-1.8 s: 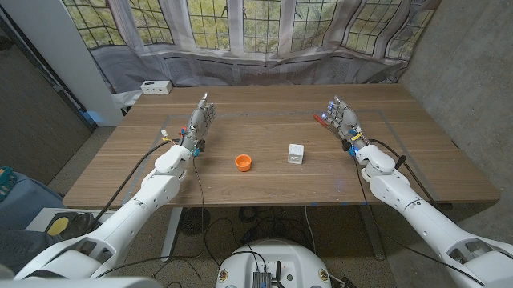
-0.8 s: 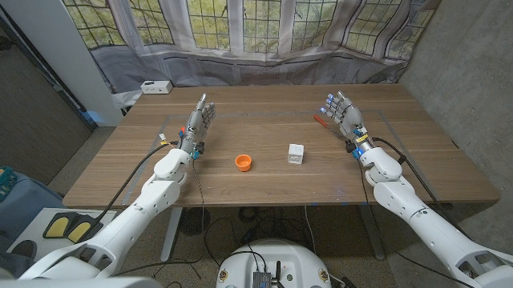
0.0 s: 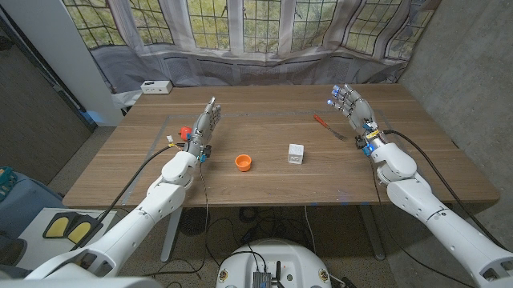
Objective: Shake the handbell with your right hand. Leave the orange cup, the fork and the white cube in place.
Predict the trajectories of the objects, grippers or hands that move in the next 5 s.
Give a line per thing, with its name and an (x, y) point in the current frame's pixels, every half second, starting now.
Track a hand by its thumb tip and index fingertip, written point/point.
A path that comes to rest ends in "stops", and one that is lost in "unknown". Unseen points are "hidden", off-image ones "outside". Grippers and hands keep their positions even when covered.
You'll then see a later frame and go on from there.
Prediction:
left robot hand: (214, 98)/(220, 106) (215, 98)/(221, 106) (215, 98)/(222, 106) (212, 98)/(220, 106) (211, 98)/(219, 106) (210, 98)/(218, 106) (211, 98)/(220, 106) (215, 98)/(224, 106) (220, 98)/(228, 106) stops
right robot hand: (345, 85)/(336, 88) (352, 83)/(341, 85) (359, 80)/(346, 82) (365, 81)/(351, 81) (370, 84)/(358, 82) (375, 87)/(365, 84) (384, 91)/(375, 88) (397, 97)/(389, 93) (411, 103)/(404, 98) (420, 109)/(418, 101) (428, 116)/(432, 104)

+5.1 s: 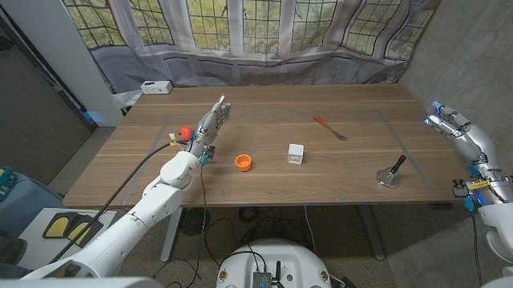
right robot hand: (430, 118)/(435, 104) (429, 125)/(438, 109) (427, 131)/(440, 113) (421, 137)/(435, 118) (416, 143)/(429, 122) (414, 145)/(423, 125) (406, 147)/(415, 127) (400, 148)/(407, 131) (399, 150)/(404, 136) (400, 154)/(406, 140) (398, 158)/(406, 144)

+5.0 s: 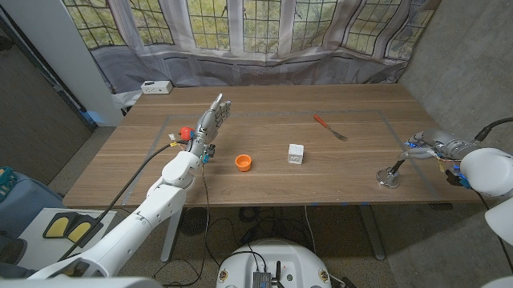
right robot hand: (398, 158)/(406, 144) (397, 160)/(404, 149) (395, 161)/(402, 151) (395, 164)/(399, 155) (395, 165)/(396, 157) (395, 165)/(394, 158) stops

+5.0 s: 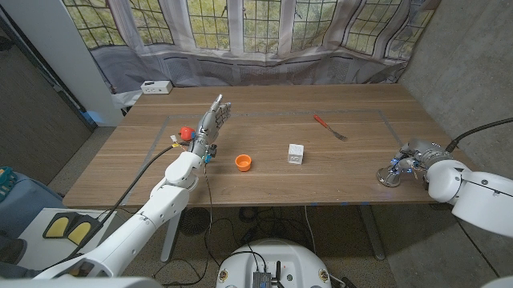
silver handbell with black handle: (392, 173) (390, 164) (385, 154) (377, 144) (365, 133) (348, 121) (330, 110) (307, 93) (302, 67) (301, 68) (303, 94)
right robot hand: (398, 166)/(394, 162) (397, 158)/(392, 155) (393, 149)/(388, 145) (386, 139)/(380, 135) (373, 129)/(368, 124) (355, 118)/(353, 112) (337, 108)/(336, 102) (316, 91)/(316, 85) (316, 68)/(318, 61) (315, 69)/(316, 61) (312, 90)/(312, 84)

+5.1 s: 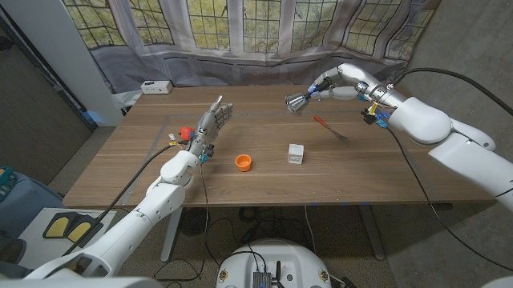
silver handbell with black handle: (303, 100) (318, 124) (357, 139) (393, 117) (414, 97) hidden (385, 95) (373, 97) (348, 103) (322, 102) (313, 79)
right robot hand: (312, 95)/(311, 90) (326, 117)/(320, 114) (363, 130)/(355, 129) (397, 109)/(388, 110) (418, 91)/(410, 91) (419, 90)/(410, 90) (398, 88)/(390, 87) (383, 90)/(377, 87) (358, 99)/(355, 94) (333, 97)/(332, 91) (329, 78)/(330, 70)

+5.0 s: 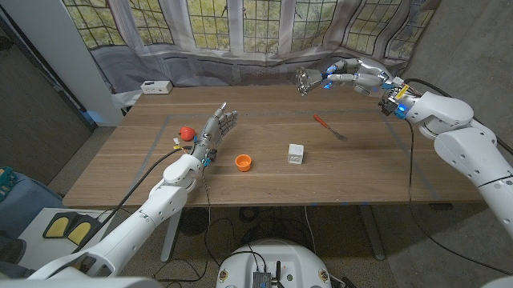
silver handbell with black handle: (313, 79) (313, 83) (317, 110) (354, 114) (382, 115) (407, 86) (418, 78) (400, 77) (374, 81) (347, 85) (334, 92)
right robot hand: (329, 78)/(330, 70) (326, 79)/(327, 72) (327, 105)/(324, 100) (362, 107)/(355, 106) (387, 107)/(379, 107) (411, 80)/(402, 78) (423, 67)/(414, 65) (411, 67)/(403, 64) (384, 76)/(381, 70) (358, 80)/(355, 75) (345, 87)/(343, 82)

